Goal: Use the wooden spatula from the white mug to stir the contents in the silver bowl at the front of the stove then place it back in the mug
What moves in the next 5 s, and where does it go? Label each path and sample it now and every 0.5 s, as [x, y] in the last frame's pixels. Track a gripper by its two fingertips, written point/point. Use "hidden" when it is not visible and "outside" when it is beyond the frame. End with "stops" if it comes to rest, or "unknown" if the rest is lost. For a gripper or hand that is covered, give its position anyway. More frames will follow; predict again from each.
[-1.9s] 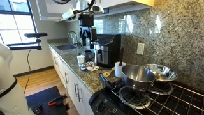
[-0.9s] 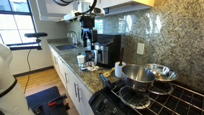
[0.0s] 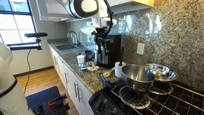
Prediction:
gripper: [107, 55]/[100, 50] [113, 50]/[107, 45] [118, 49]/[113, 45] [123, 52]/[119, 48] [122, 52]/[119, 48] [123, 51]/[120, 46] [122, 51]/[119, 46] [122, 51]/[119, 48] [120, 51]/[120, 50] [120, 50]/[120, 50] [118, 51]/[117, 50]

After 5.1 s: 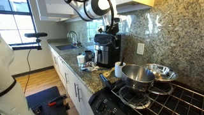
gripper: [118, 51]/[116, 50] [119, 51]/[116, 47] [119, 51]/[116, 47] [120, 51]/[116, 47] [123, 51]/[119, 47] [125, 55]/[122, 50] [127, 55]/[124, 51] [127, 53]/[124, 50] [127, 54]/[125, 50] [127, 53]/[126, 52] [126, 51]/[126, 50]

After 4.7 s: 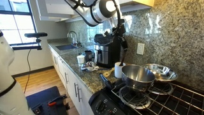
dark wooden spatula: [122, 61] [122, 61] [123, 60] [124, 58] [125, 55] [127, 52] [131, 49] [134, 47] [143, 44] [154, 40] [152, 39]
white mug: [120, 70] [120, 70] [120, 70] [120, 70] [120, 70] [121, 69] [124, 68] stops
gripper: [126, 52]/[126, 51] [126, 51]/[126, 50] [127, 50]/[126, 49] [129, 47]/[129, 46] [130, 45]/[129, 45] [133, 40]/[133, 39] [138, 35]/[137, 35] [140, 33]/[140, 32] [151, 29]/[151, 29] [168, 20]/[167, 20] [162, 15]/[161, 15]

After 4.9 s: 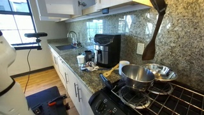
dark wooden spatula: [153, 38] [149, 43] [143, 54] [140, 60] [138, 62] [138, 63] [139, 64] [141, 64] [142, 62] [140, 62] [141, 67]
gripper: [164, 15]/[163, 15] [160, 19]/[159, 19] [154, 33]/[154, 33] [149, 41]/[148, 41] [147, 43]/[146, 42] [146, 44]/[146, 44] [148, 47]/[147, 46] [152, 46]/[151, 46] [151, 42]/[150, 42] [147, 43]/[147, 43] [149, 48]/[148, 48]

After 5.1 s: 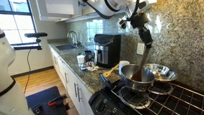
dark wooden spatula: [142, 67] [144, 66] [141, 62] [139, 64] [142, 68] [143, 67] [144, 65] [149, 54] [153, 44] [151, 40] [145, 43]
deep silver bowl: [137, 78] [137, 78] [138, 78] [138, 78] [135, 80] [136, 81] [137, 81] [140, 80] [142, 80] stops
gripper: [150, 49]/[149, 48] [152, 46]/[152, 46] [148, 44]/[148, 44] [147, 46]/[146, 46] [149, 50]/[149, 50] [153, 47]/[152, 47] [151, 45]/[150, 44] [155, 34]/[155, 34] [160, 20]/[159, 20] [159, 19]/[158, 19] [155, 26]/[155, 26]

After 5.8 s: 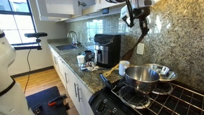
dark wooden spatula: [134, 47] [130, 49] [127, 49] [127, 49] [127, 49] [128, 50] [130, 50] [132, 51] [131, 52] stops
gripper: [145, 36]/[144, 35] [141, 39]/[141, 38] [137, 40]/[137, 39] [136, 39]/[136, 38] [137, 40]/[136, 39] [137, 41]/[137, 40] [138, 41]/[138, 40] [141, 42]/[141, 41] [141, 44]/[141, 43] [140, 44]/[139, 43] [138, 44]/[138, 43]

